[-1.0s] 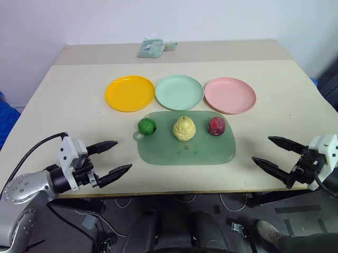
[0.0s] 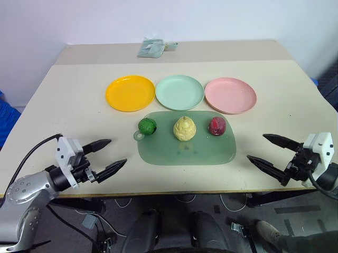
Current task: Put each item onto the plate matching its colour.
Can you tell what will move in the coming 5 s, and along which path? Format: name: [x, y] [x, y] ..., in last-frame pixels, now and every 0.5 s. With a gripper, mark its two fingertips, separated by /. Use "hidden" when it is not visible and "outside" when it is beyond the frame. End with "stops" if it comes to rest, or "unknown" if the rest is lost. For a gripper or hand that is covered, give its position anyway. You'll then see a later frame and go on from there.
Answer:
green lime: [147, 126] [147, 126] [147, 126] [147, 121] [154, 101] [162, 92] [171, 96] [171, 97] [170, 98] [172, 98] [173, 98]
left gripper: [111, 140]/[127, 159] [122, 121]/[140, 133] [134, 116]/[154, 123] [138, 114]/[157, 121] [144, 95]/[161, 99] [155, 87]/[171, 90] [166, 90]/[181, 94] [166, 96]/[184, 103] [168, 104]/[181, 119] [179, 112]/[190, 130] [184, 114]/[195, 131]
right gripper: [262, 135]/[247, 155] [244, 121]/[230, 146] [225, 116]/[214, 144] [220, 112]/[208, 141] [221, 107]/[207, 135] [225, 97]/[207, 120] [230, 91]/[209, 108] [235, 103]/[213, 119] [243, 124]/[221, 141] [251, 138]/[228, 155] [260, 147]/[235, 165]

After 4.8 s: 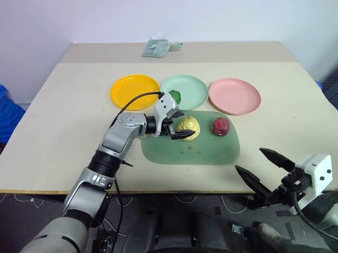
green lime: [173, 98] [173, 98] [174, 98] [174, 98] [172, 98] [171, 98] [169, 98] [168, 98] [165, 98] stops
yellow pear: [189, 128] [188, 126] [143, 86] [132, 92] [131, 94] [130, 95] [129, 95] [128, 95] [125, 96] [121, 96] [121, 96]
dark red fruit: [221, 126] [221, 126] [221, 126] [221, 126] [220, 126] [219, 127] [217, 128] [217, 125] [220, 109] [222, 94] [218, 100]
left gripper: [184, 114]/[195, 132] [184, 114]/[195, 129] [132, 82]/[149, 83] [122, 85]/[138, 86] [118, 82]/[140, 82] [118, 107]/[134, 119] [119, 132]/[129, 156] [120, 147]/[127, 179] [125, 144]/[133, 176] [129, 141]/[139, 174] [133, 136]/[143, 168]
right gripper: [259, 148]/[235, 165] [261, 145]/[236, 164] [241, 124]/[220, 146] [219, 105]/[202, 129] [219, 100]/[202, 123] [218, 106]/[202, 126] [216, 112]/[203, 128] [216, 113]/[204, 127] [220, 100]/[207, 111] [224, 86]/[209, 94] [225, 72]/[207, 85]

